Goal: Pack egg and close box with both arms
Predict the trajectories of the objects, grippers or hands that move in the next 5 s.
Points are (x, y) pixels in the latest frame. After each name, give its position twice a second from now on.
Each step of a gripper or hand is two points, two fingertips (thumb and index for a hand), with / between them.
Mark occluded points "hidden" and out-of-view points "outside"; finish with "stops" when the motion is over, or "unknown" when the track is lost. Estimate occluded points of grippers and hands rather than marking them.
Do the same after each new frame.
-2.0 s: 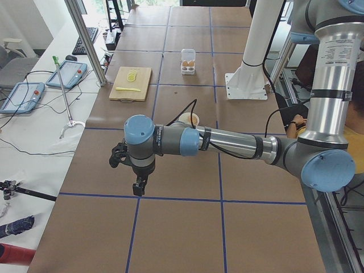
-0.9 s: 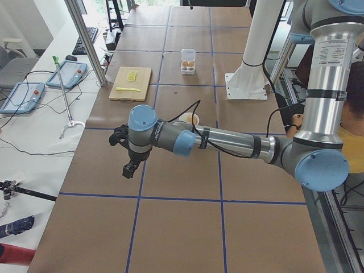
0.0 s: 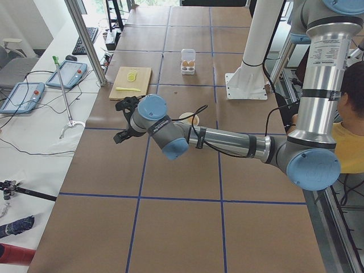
hand on the left: (297, 119)/(298, 116) (301, 119)/(302, 116) (304, 119)/(305, 116) (305, 120)/(306, 117) (304, 120)/(306, 117) (303, 121)/(305, 118) (303, 121)/(306, 118) (304, 121)/(308, 118) (306, 121)/(309, 118) stops
hand on the right: outside outside (307, 121)/(304, 118) (307, 121)/(304, 118) (307, 121)/(304, 118) (307, 121)/(304, 118) (307, 119)/(308, 115) (308, 118)/(310, 113) outside outside outside
robot's left gripper: (121, 140)/(139, 131) (148, 125)/(159, 113) (176, 114)/(180, 105) (188, 121)/(192, 113) (191, 124)/(194, 117) (191, 123)/(194, 116) (190, 122)/(193, 116) (187, 119)/(190, 114) (178, 102)/(182, 97) (173, 76)/(178, 72) (180, 65)/(186, 63)

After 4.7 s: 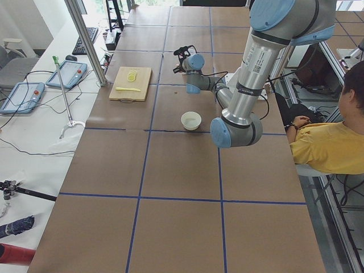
brown egg: hidden (184, 63) (185, 64) (185, 64) (186, 65) (190, 67) stops
hand on the left: (308, 122)/(310, 119) (307, 119)/(310, 117) (306, 118)/(309, 115) (305, 117)/(308, 114) (304, 116)/(307, 112) (307, 114)/(309, 110) (308, 113)/(310, 109) (309, 113)/(310, 109) (307, 112)/(308, 108) (300, 109)/(301, 105) (299, 109)/(300, 105)
hand on the right: outside (324, 100)/(326, 93) (318, 106)/(318, 101) (311, 114)/(309, 110) (304, 122)/(300, 119) (305, 122)/(303, 119) (306, 122)/(303, 119) (306, 122)/(304, 120) (307, 122)/(304, 120) outside outside
robot's left gripper: (176, 70)/(182, 67) (183, 63)/(188, 61) (185, 63)/(191, 61) (187, 64)/(192, 62) (185, 65)/(195, 61) (182, 64)/(192, 59) (169, 70)/(180, 64) (148, 79)/(161, 75) (121, 117)/(137, 112) (120, 172)/(134, 158) (142, 192)/(151, 174)

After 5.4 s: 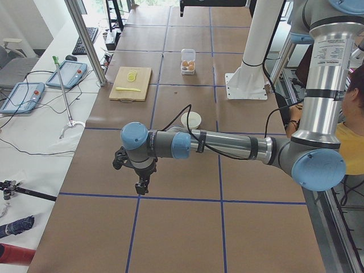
hand on the left: (302, 110)/(303, 106) (303, 110)/(304, 105) (303, 109)/(304, 104) (303, 108)/(304, 104) (303, 108)/(304, 104) outside (312, 113)/(313, 107) outside outside (311, 109)/(312, 104) (311, 108)/(312, 104)
robot's left gripper: (146, 191)/(154, 172) (144, 190)/(152, 171) (143, 189)/(152, 170) (144, 189)/(152, 170) (144, 190)/(152, 171) (145, 191)/(153, 173) (152, 200)/(160, 180) (152, 198)/(158, 178) (147, 195)/(154, 175) stops
robot's right gripper: (182, 19)/(182, 17) (184, 39)/(184, 39) (184, 57)/(184, 57) (181, 56)/(181, 56) (178, 39)/(178, 39) (181, 16)/(181, 16) (187, 5)/(186, 4) (190, 7)/(189, 2) stops

